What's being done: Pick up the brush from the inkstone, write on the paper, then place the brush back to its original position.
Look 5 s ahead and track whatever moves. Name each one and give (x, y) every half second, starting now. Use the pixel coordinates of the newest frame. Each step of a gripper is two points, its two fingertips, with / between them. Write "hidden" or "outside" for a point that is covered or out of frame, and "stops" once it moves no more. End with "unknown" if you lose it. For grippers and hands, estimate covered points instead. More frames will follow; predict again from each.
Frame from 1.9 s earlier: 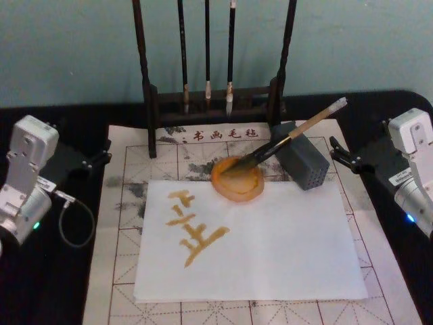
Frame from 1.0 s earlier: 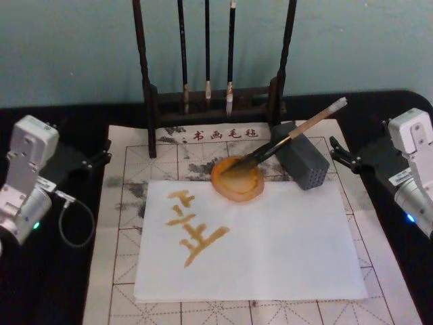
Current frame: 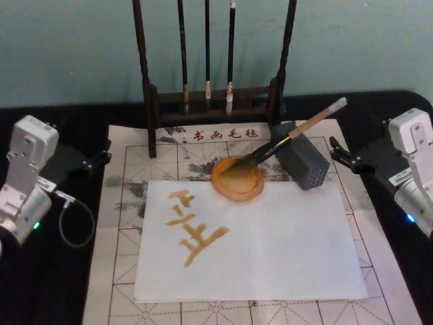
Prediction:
robot's right gripper: (333, 138)/(372, 116) (333, 138)/(372, 116) (332, 139)/(371, 118) (326, 144)/(363, 133) (324, 131)/(355, 134) (320, 117)/(342, 132) (314, 109)/(333, 130) (307, 102)/(326, 123) (303, 99)/(321, 121) stops

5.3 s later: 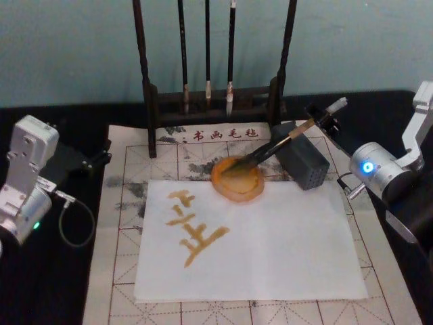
large calligraphy brush with wooden handle: (281, 142) (281, 140) (281, 139) (283, 130) (286, 121) (283, 117) (276, 118) (265, 120) (241, 135) (222, 151) (214, 161)
robot's right gripper: (306, 102)/(318, 117) (311, 108)/(315, 113) (311, 108)/(315, 112) (310, 106)/(314, 110) (311, 89)/(315, 92) (308, 79)/(314, 80) (297, 82)/(303, 80) (279, 83)/(285, 82) (249, 101)/(255, 98) (230, 116)/(236, 112) (220, 127)/(226, 122)

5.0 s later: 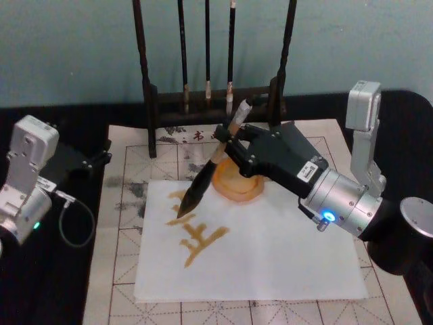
large calligraphy brush with wooden handle: (214, 161) (212, 164) (210, 164) (208, 163) (207, 165) (207, 165) (213, 163) (221, 159) (226, 156) (231, 154) (235, 151)
robot's right gripper: (220, 127)/(226, 122) (217, 131)/(223, 126) (215, 130)/(221, 126) (213, 129)/(219, 125) (212, 131)/(217, 127) (212, 131)/(218, 127) (218, 129)/(224, 125) (225, 127)/(231, 123) (233, 125)/(239, 120) (238, 122)/(244, 118) (241, 119)/(247, 115)

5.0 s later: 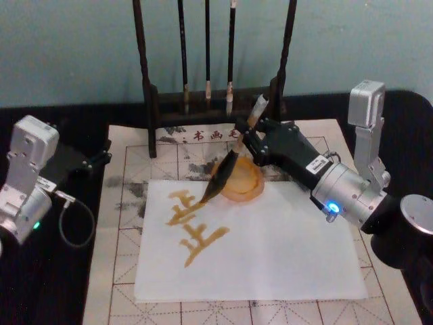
large calligraphy brush with wooden handle: (235, 151) (252, 126) (279, 111) (290, 116) (287, 126) (283, 131) (283, 134) (283, 135) (282, 138) stops
robot's right gripper: (241, 119)/(247, 115) (261, 92)/(267, 89) (299, 68)/(305, 68) (315, 79)/(320, 81) (312, 93)/(317, 96) (308, 97)/(312, 101) (309, 102)/(313, 106) (310, 103)/(314, 107) (310, 106)/(314, 111) (312, 109)/(316, 114) (312, 109)/(316, 114)

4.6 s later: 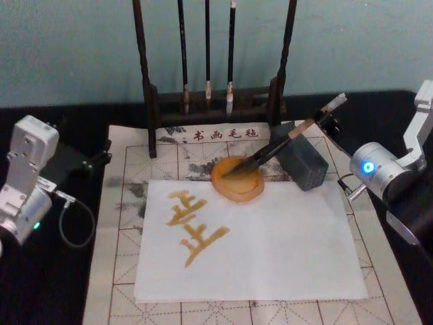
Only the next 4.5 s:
robot's right gripper: (312, 109)/(316, 114) (312, 109)/(316, 114) (310, 107)/(317, 115) (305, 102)/(321, 120) (303, 99)/(323, 122) (316, 112)/(336, 134) (311, 132)/(339, 141) (293, 156)/(329, 146) (291, 161)/(328, 148) (291, 160)/(328, 148)

